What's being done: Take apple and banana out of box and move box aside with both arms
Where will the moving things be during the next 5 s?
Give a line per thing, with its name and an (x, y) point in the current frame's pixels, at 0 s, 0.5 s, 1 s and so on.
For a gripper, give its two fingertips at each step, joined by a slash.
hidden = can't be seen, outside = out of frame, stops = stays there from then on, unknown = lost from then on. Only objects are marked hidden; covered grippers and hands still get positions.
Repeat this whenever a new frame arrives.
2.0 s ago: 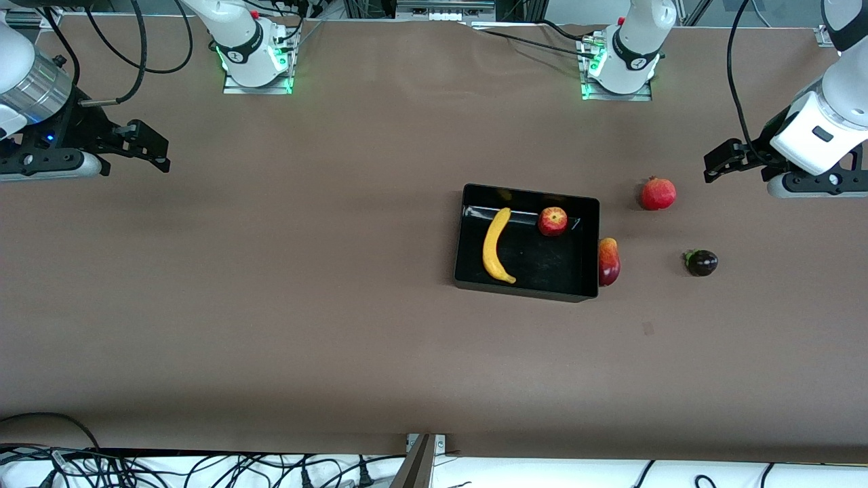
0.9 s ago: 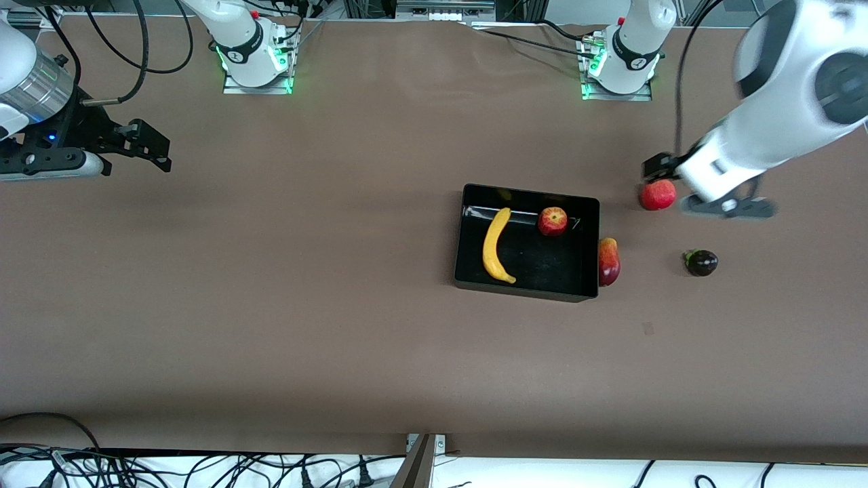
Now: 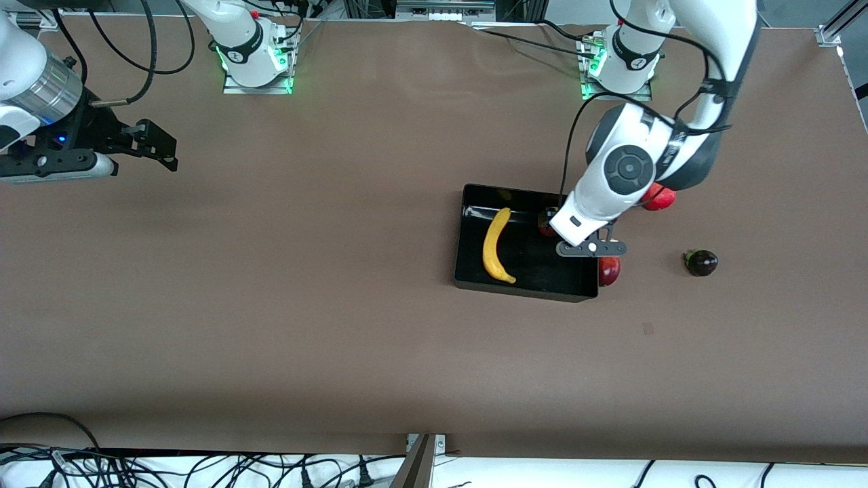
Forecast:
small red-yellow apple: (552, 221) hidden hidden hidden hidden hidden (633, 218) stops
robot's left gripper: (548, 226)/(587, 226) (536, 221)/(571, 222) (541, 224)/(565, 225) (584, 217)/(613, 219) (639, 218)/(665, 226) (621, 216)/(644, 224) (621, 220)/(656, 232) (579, 212)/(621, 219) (499, 222)/(537, 222) (475, 230)/(509, 230) (484, 234)/(499, 234)

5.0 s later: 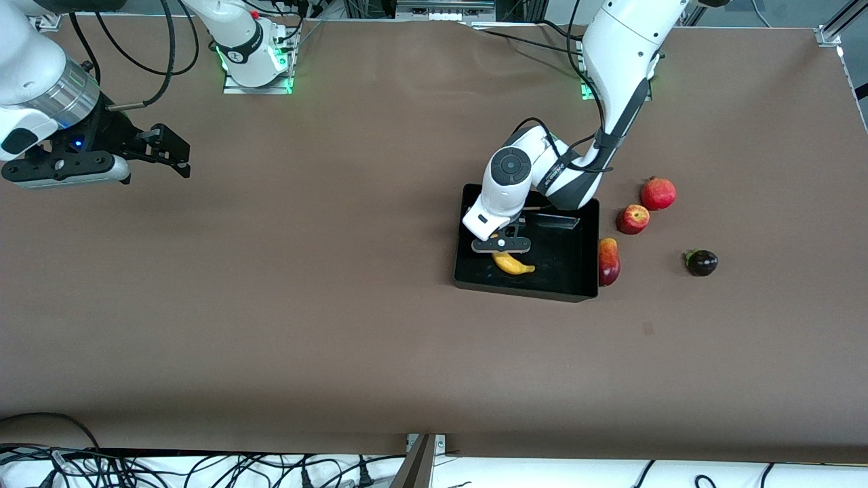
yellow banana: (502, 249) (533, 254) (600, 273) (644, 285) (649, 285) stops
black plastic box: (528, 243) (528, 243) (528, 243) (528, 243) (528, 243) (526, 243) (522, 246) (517, 248) (474, 253) (389, 260) (276, 266)
robot's left gripper: (485, 234)/(499, 234) (507, 237)/(521, 236) (576, 246)/(591, 248) (650, 261)/(665, 267) (648, 268)/(661, 275) (645, 262)/(679, 280) (661, 223)/(706, 230) (699, 181)/(749, 179) stops
robot's right gripper: (131, 180)/(185, 174) (131, 180)/(185, 174) (135, 186)/(189, 179) (190, 204)/(237, 195) (310, 206)/(353, 204) (416, 192)/(453, 198) (443, 193)/(475, 198) (453, 204)/(457, 205) (422, 216)/(424, 216) (303, 221)/(305, 221) (196, 234)/(199, 234)

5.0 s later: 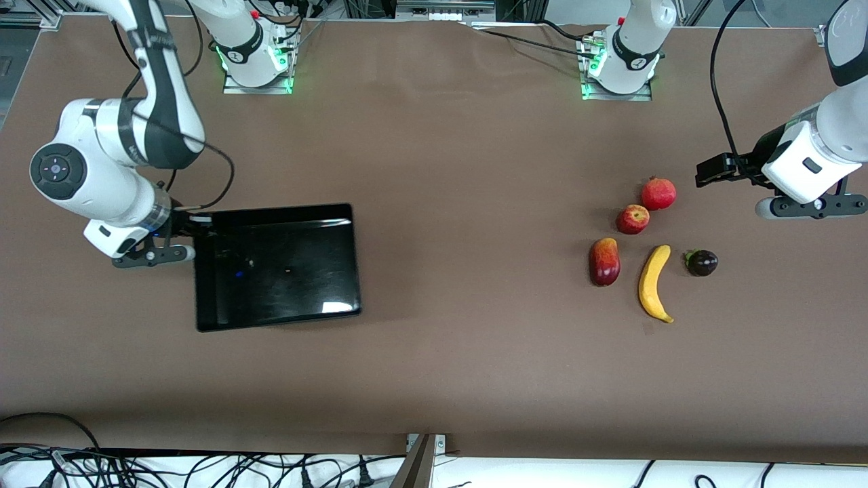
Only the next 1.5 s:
robot's right gripper: (199, 234)/(202, 234) (203, 230)/(205, 230) (194, 232)/(209, 230) (126, 218)/(173, 207)

